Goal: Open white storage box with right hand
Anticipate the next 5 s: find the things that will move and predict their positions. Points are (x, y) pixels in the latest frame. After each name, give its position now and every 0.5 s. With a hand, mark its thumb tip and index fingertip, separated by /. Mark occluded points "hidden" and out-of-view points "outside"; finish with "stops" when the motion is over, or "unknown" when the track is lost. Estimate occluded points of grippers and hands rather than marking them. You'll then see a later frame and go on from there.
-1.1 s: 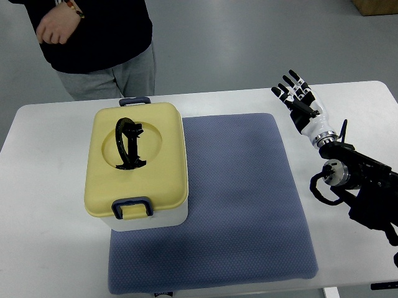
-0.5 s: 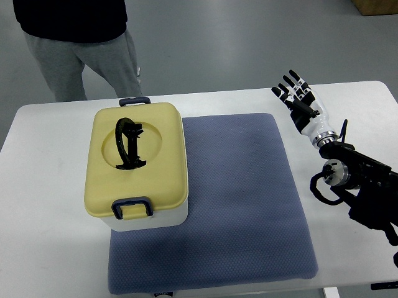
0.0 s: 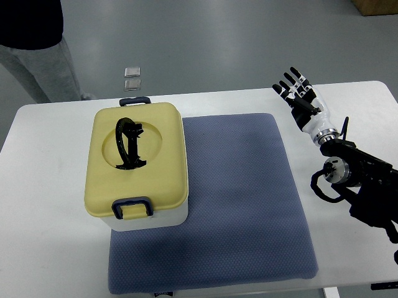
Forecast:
yellow lid with black handle: (137, 159) (137, 159) (137, 159) (137, 159) (137, 159) (137, 159) (138, 158) (139, 158) (130, 156) (144, 121) (196, 99)
white and black robot hand: (284, 97)/(274, 86) (255, 67)/(261, 58) (196, 91)/(159, 48) (155, 130)/(90, 111) (141, 145)/(84, 144) (137, 142)/(104, 147) (139, 141)/(116, 148) (142, 141)/(127, 147) (135, 132)/(118, 137) (162, 88)/(146, 89) (216, 71)/(204, 69)

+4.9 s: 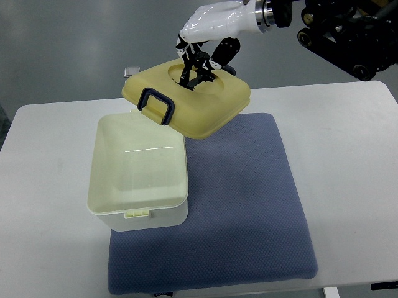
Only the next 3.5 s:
yellow lid with black handle: (187, 96) (228, 111) (243, 129) (243, 146) (247, 152) stops
white and black robot hand: (207, 66)/(195, 64) (251, 87)/(239, 86) (262, 108)/(252, 107) (257, 130)/(246, 129) (254, 140)/(239, 134) (250, 124)/(222, 93) (257, 104)/(231, 74) (270, 82)/(258, 70)

